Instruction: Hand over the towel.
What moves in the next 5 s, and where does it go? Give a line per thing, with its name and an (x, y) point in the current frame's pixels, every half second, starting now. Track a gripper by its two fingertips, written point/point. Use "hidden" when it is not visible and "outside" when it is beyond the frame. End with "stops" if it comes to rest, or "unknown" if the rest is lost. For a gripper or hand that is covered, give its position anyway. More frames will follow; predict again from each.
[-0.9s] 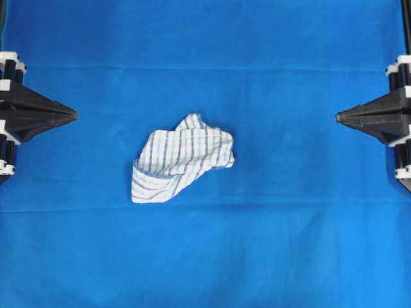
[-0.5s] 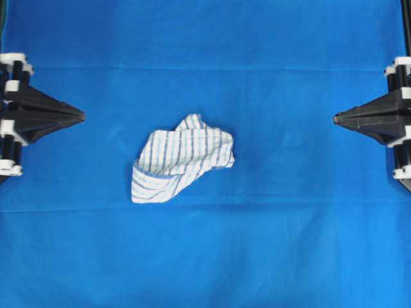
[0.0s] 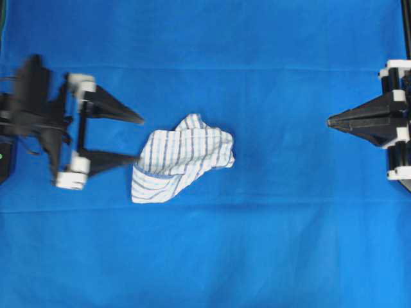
white towel with blue stripes: (181, 158) (181, 158) (183, 158) (190, 153) (202, 140) (213, 127) (214, 127) (206, 130) (194, 128) (196, 130) (226, 127)
robot's left gripper: (141, 116)/(138, 158) (171, 152)/(171, 195) (168, 161)/(168, 200) (182, 170)/(182, 174) (208, 126)/(207, 131) (214, 122)/(214, 127) (214, 122)/(213, 128) (214, 123)/(213, 128) (213, 125)/(213, 130) (214, 121)/(213, 134) (175, 95)/(171, 157)
robot's right gripper: (325, 138)/(324, 123) (319, 140)/(317, 125) (318, 140)/(317, 126) (318, 141)/(317, 126) (318, 140)/(317, 126) (312, 140)/(311, 125) (282, 163)/(277, 107) (200, 175)/(197, 120) (181, 167)/(180, 131) (182, 159)/(181, 138) (219, 155)/(217, 134)

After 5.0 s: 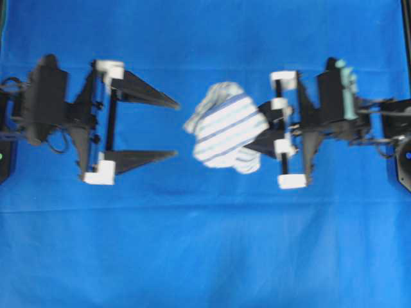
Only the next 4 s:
white towel with blue stripes: (226, 127) (221, 125) (218, 124) (221, 129) (224, 134) stops
robot's left gripper: (177, 95)/(173, 157) (157, 92)/(153, 154) (158, 92)/(154, 154) (159, 93)/(155, 155) (160, 94)/(156, 156) (160, 94)/(156, 156) (161, 94)/(157, 155) (122, 91)/(117, 151) (52, 99)/(46, 155)
robot's right gripper: (217, 155)/(215, 133) (236, 147)/(235, 127) (210, 148)/(211, 132) (204, 155)/(205, 140) (210, 164)/(212, 133) (225, 149)/(228, 100) (266, 144)/(266, 89) (304, 143)/(302, 85) (370, 150)/(366, 96)

